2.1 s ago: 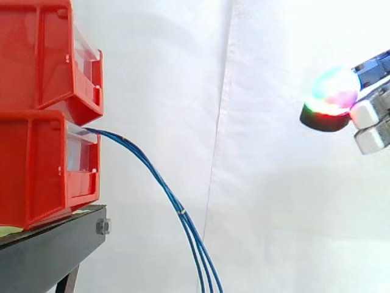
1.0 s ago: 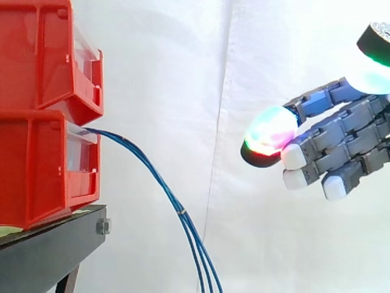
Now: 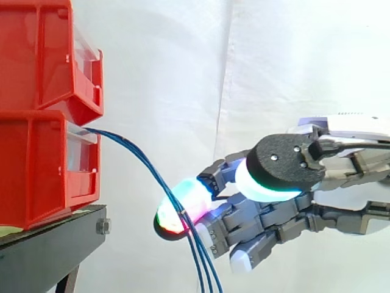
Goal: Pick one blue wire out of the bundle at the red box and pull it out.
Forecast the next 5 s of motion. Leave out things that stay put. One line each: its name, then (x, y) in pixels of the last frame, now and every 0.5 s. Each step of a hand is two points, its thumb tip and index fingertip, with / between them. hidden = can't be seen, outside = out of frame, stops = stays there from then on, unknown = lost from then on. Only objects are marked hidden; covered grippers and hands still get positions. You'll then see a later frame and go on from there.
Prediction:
blue wire: (173, 195) (171, 195) (179, 190) (183, 188) (194, 182) (205, 175) (212, 134) (221, 138) (235, 130) (252, 111) (260, 99)
bundle of blue wires: (170, 196) (169, 196) (175, 192) (180, 191) (190, 184) (201, 178) (207, 137) (215, 139) (232, 132) (249, 112) (257, 100)
five-fingered robot hand: (253, 182)/(178, 214) (235, 206)/(158, 235) (222, 184)/(145, 214) (221, 185)/(154, 215) (227, 179)/(162, 207) (234, 173)/(170, 199) (225, 122)/(161, 151) (236, 123)/(172, 154) (261, 123)/(201, 146) (280, 105)/(223, 129) (295, 94)/(239, 120)

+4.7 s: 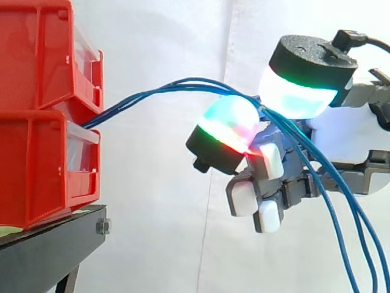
blue wire: (259, 103) (261, 96) (263, 88) (266, 81) (268, 80) (268, 80) (270, 78) (269, 78) (266, 81) (264, 83) (257, 96)
bundle of blue wires: (256, 104) (258, 97) (260, 89) (263, 85) (264, 83) (264, 84) (265, 83) (264, 84) (261, 86) (260, 89) (253, 100)
five-fingered robot hand: (288, 98)/(232, 122) (300, 91)/(243, 118) (313, 84)/(255, 115) (327, 75)/(266, 112) (331, 79)/(271, 110) (333, 73)/(271, 109) (331, 69)/(275, 106) (320, 74)/(274, 107) (301, 58)/(268, 108) (305, 61)/(266, 110) (293, 87)/(255, 121)

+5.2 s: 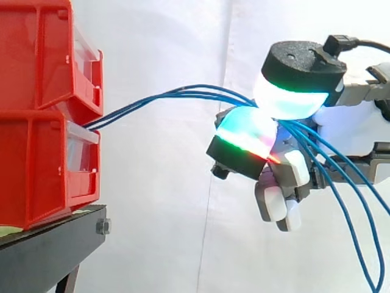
blue wire: (253, 104) (251, 67) (253, 57) (254, 87) (254, 118) (253, 137) (240, 148) (190, 195) (178, 200) (180, 200) (182, 200)
bundle of blue wires: (250, 106) (248, 68) (250, 59) (251, 88) (252, 117) (251, 137) (232, 151) (187, 198) (174, 202) (176, 202) (178, 202)
five-fingered robot hand: (282, 101)/(249, 127) (278, 65)/(239, 89) (283, 57)/(247, 84) (279, 92)/(252, 115) (275, 126)/(257, 145) (271, 148)/(259, 165) (274, 114)/(256, 144) (277, 109)/(259, 142) (294, 184)/(273, 212) (269, 219)/(246, 240) (245, 255)/(220, 267)

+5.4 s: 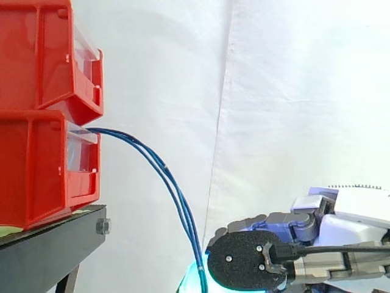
bundle of blue wires: (180, 202) (176, 202) (175, 202) (179, 201) (179, 200) (180, 201) (177, 202) (175, 202) (175, 202) (174, 202) (172, 202)
five-fingered robot hand: (225, 283)/(199, 289) (207, 265)/(185, 277) (194, 257)/(174, 271) (190, 251)/(171, 270) (196, 241)/(178, 269) (212, 246)/(188, 274) (219, 231)/(190, 259) (219, 231)/(188, 260) (219, 258)/(185, 282) (212, 261)/(178, 282) (190, 231)/(157, 251)

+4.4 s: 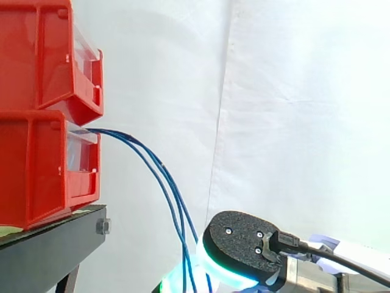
blue wire: (182, 200) (178, 200) (182, 199) (184, 198) (184, 198) (183, 199) (181, 199) (179, 200) (184, 199) (186, 198) (195, 194)
bundle of blue wires: (174, 202) (172, 202) (173, 202) (173, 202) (173, 202) (171, 202) (167, 203) (164, 203) (170, 202) (172, 202) (182, 199)
five-fingered robot hand: (216, 267)/(182, 288) (194, 237)/(161, 258) (189, 232)/(158, 254) (197, 258)/(166, 275) (203, 261)/(171, 281) (201, 257)/(167, 279) (199, 266)/(163, 280) (196, 275)/(158, 281) (200, 251)/(164, 263) (205, 245)/(174, 261) (215, 234)/(186, 251)

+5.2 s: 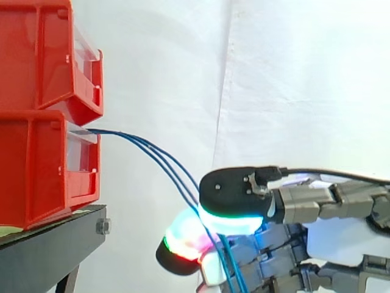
blue wire: (200, 192) (207, 189) (210, 188) (211, 185) (210, 185) (209, 186) (210, 187) (212, 185) (220, 178) (229, 168) (238, 158)
bundle of blue wires: (188, 197) (195, 193) (197, 192) (198, 191) (196, 192) (191, 195) (185, 197) (171, 202) stops
five-fingered robot hand: (218, 220)/(188, 236) (226, 212)/(196, 228) (229, 207)/(197, 225) (225, 201)/(199, 223) (222, 202)/(199, 224) (224, 210)/(196, 224) (231, 183)/(197, 221) (225, 186)/(203, 219) (225, 175)/(205, 203) (231, 155)/(210, 188) (236, 134)/(217, 174)

